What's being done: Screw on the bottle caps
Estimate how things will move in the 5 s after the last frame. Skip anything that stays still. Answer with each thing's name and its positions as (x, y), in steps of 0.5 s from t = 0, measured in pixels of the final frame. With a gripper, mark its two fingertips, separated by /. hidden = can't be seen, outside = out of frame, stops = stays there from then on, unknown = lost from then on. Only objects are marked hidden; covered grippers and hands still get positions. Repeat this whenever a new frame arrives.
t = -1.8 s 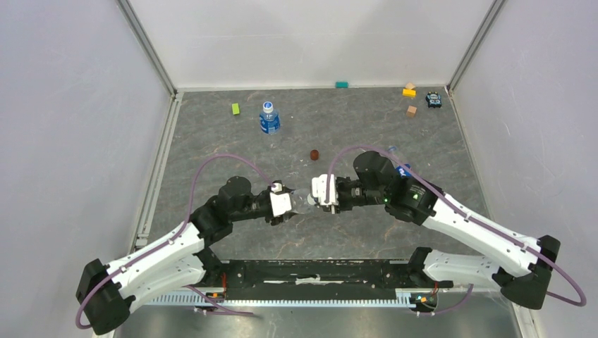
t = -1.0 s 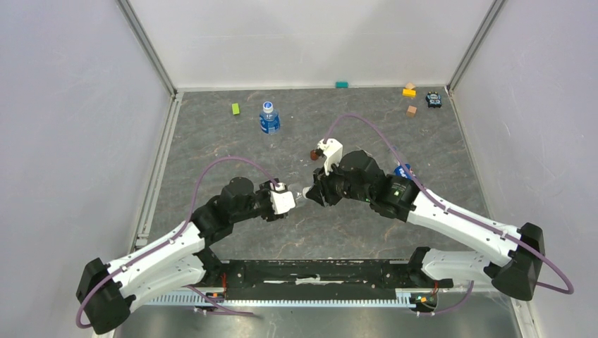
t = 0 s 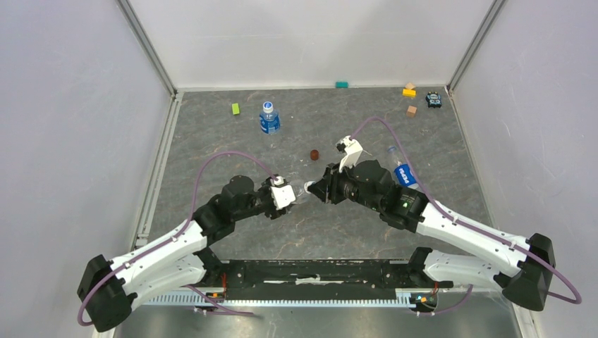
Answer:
clear plastic bottle: (289, 194) (293, 197) (297, 200) (298, 201) (299, 202) (297, 203) (295, 204) (294, 202) (292, 200) (292, 195) (292, 191)
white bottle cap with blue top: (309, 187) (314, 191) (319, 195) (320, 197) (320, 198) (318, 198) (315, 200) (314, 197) (314, 194) (312, 188) (312, 183)
robot's left gripper: (289, 185)/(295, 202) (291, 186)/(297, 203) (299, 191)/(303, 209) (302, 194)/(305, 213) (302, 194)/(305, 213) (303, 196)/(305, 214) (299, 198)/(302, 216) (297, 197)/(300, 215) (295, 190)/(299, 208) (293, 182)/(300, 199) (292, 181)/(299, 198)
robot's right gripper: (310, 186)/(316, 184) (312, 181)/(333, 167) (325, 202)/(331, 173) (321, 209)/(320, 185) (321, 209)/(320, 191) (320, 205)/(319, 195) (318, 207)/(316, 197) (316, 207)/(315, 197) (313, 198)/(315, 189) (312, 187)/(317, 181) (311, 184)/(317, 182)

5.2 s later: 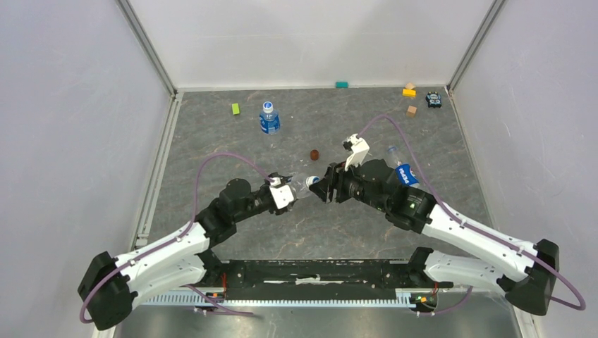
clear plastic bottle: (292, 190) (301, 194) (305, 199) (305, 200) (303, 200) (299, 198) (298, 197) (299, 197) stops
white bottle cap with blue top: (313, 182) (321, 187) (325, 192) (324, 194) (322, 194) (319, 192) (318, 192) (320, 192) stops
robot's left gripper: (293, 179)/(300, 196) (300, 182)/(306, 199) (310, 192)/(313, 210) (310, 193)/(313, 211) (310, 194)/(312, 212) (304, 192)/(308, 210) (298, 186)/(304, 204) (296, 183)/(303, 199) (297, 176)/(305, 193) (305, 183)/(310, 201) (311, 192)/(313, 211)
robot's right gripper: (311, 185)/(324, 180) (326, 187)/(340, 160) (328, 201)/(329, 179) (326, 203)/(325, 188) (324, 201)/(324, 189) (320, 200)/(320, 189) (314, 195)/(316, 185) (312, 188)/(315, 179) (310, 195)/(321, 173) (328, 196)/(329, 164) (329, 205)/(324, 183)

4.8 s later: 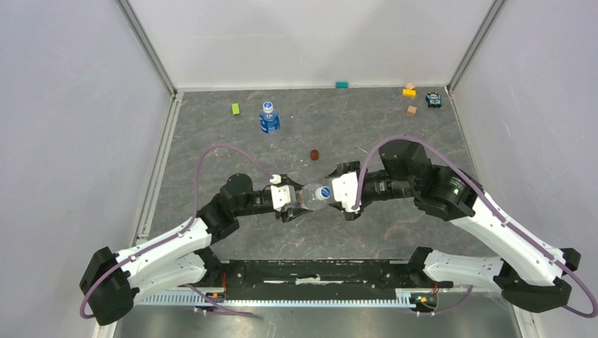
clear plastic bottle: (303, 198) (303, 200) (303, 201) (299, 201) (295, 197) (295, 187) (297, 183) (301, 178) (304, 178) (304, 187) (303, 192)
white bottle cap with blue top: (323, 193) (323, 196) (322, 197) (318, 195) (314, 188) (313, 178) (315, 172) (320, 167) (322, 167) (321, 178) (320, 182)
robot's left gripper: (310, 190)/(313, 208) (311, 194)/(314, 212) (311, 194)/(313, 213) (306, 193)/(309, 211) (301, 187)/(307, 204) (296, 176)/(304, 191) (295, 171)/(304, 186) (296, 160)/(307, 175) (306, 174)/(314, 190) (302, 182)/(308, 199) (305, 187)/(310, 204)
robot's right gripper: (329, 203)/(325, 178) (328, 204)/(323, 186) (325, 203)/(321, 191) (320, 200)/(319, 193) (313, 191)/(313, 184) (310, 176)/(314, 170) (316, 174)/(321, 171) (317, 172)/(336, 151) (324, 192)/(332, 160) (328, 189)/(329, 160) (324, 192)/(321, 171)

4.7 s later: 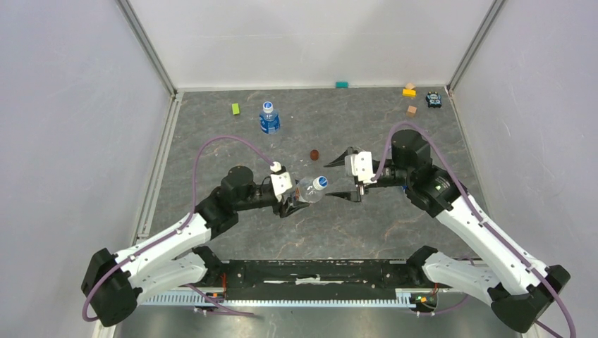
clear plastic bottle: (304, 191) (303, 192) (302, 192) (297, 188) (293, 183) (294, 182) (301, 188) (305, 190) (305, 191) (305, 196) (305, 199)
white bottle cap with blue top: (320, 182) (320, 183) (319, 183) (315, 176) (311, 172) (312, 171) (320, 177) (323, 181) (323, 183) (326, 189) (329, 193)
robot's left gripper: (305, 186)/(309, 203) (306, 186)/(310, 203) (304, 185)/(309, 202) (294, 178)/(302, 194) (289, 176)/(298, 191) (291, 173)/(300, 188) (304, 186)/(311, 202) (304, 184)/(310, 201) (303, 184)/(309, 201) (304, 189)/(309, 206) (308, 195)/(308, 212)
robot's right gripper: (326, 193)/(324, 166) (322, 190)/(320, 177) (319, 187)/(319, 177) (314, 178)/(318, 171) (309, 176)/(315, 171) (316, 174)/(328, 156) (329, 182)/(332, 159) (324, 191)/(325, 172) (322, 188)/(323, 174) (323, 185)/(323, 184) (332, 195)/(330, 189)

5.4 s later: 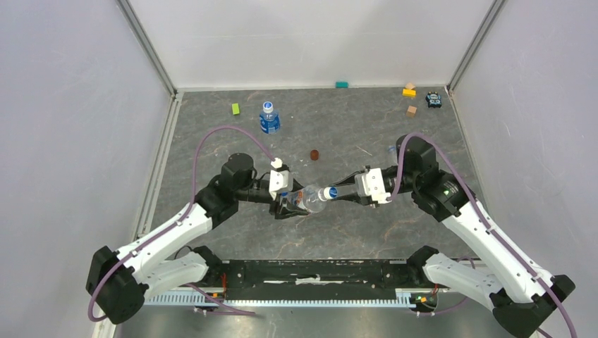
clear plastic bottle: (305, 199) (304, 199) (304, 199) (303, 191) (303, 184) (305, 178) (306, 175) (307, 173) (308, 174) (308, 180) (296, 177)
white bottle cap with blue top: (330, 193) (328, 193) (326, 193) (323, 184) (323, 176) (324, 171) (325, 168) (326, 166) (326, 163) (328, 173) (331, 223)
robot's left gripper: (309, 194)/(309, 212) (309, 193)/(309, 211) (309, 194)/(309, 212) (307, 187)/(310, 205) (305, 176)/(311, 193) (303, 169)/(311, 186) (304, 168)/(314, 183) (303, 165)/(313, 179) (303, 164)/(315, 176) (304, 171)/(316, 185) (289, 177)/(301, 189)
robot's right gripper: (331, 195)/(329, 188) (328, 195)/(326, 188) (326, 196)/(325, 188) (323, 189)/(323, 182) (323, 178)/(324, 171) (324, 173)/(327, 167) (324, 168)/(328, 164) (326, 167)/(330, 164) (325, 163)/(329, 160) (325, 166)/(338, 157) (329, 170)/(343, 148)

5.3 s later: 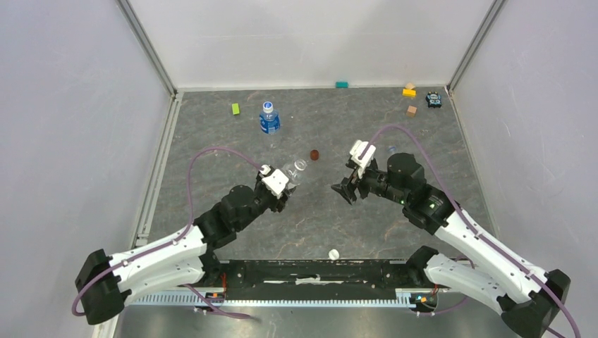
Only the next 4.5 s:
clear plastic bottle: (288, 176) (279, 177) (271, 176) (269, 176) (270, 176) (278, 176) (266, 188) (254, 199) stops
white bottle cap with blue top: (334, 255) (334, 255) (334, 255) (333, 248) (336, 229) (343, 218) stops
robot's left gripper: (282, 175)/(294, 186) (272, 175)/(285, 187) (261, 172)/(274, 183) (260, 172)/(273, 183) (260, 173)/(274, 184) (271, 172)/(285, 182) (259, 173)/(273, 181) (251, 187)/(265, 193) (250, 195)/(268, 201) (251, 170)/(276, 176)
robot's right gripper: (332, 186)/(345, 165) (337, 233)/(343, 217) (336, 255)/(341, 243) (335, 254)/(338, 248) (338, 221)/(338, 221) (332, 211)/(342, 197) (328, 200)/(340, 183) (331, 204)/(343, 188) (332, 208)/(344, 192) (336, 206)/(353, 188)

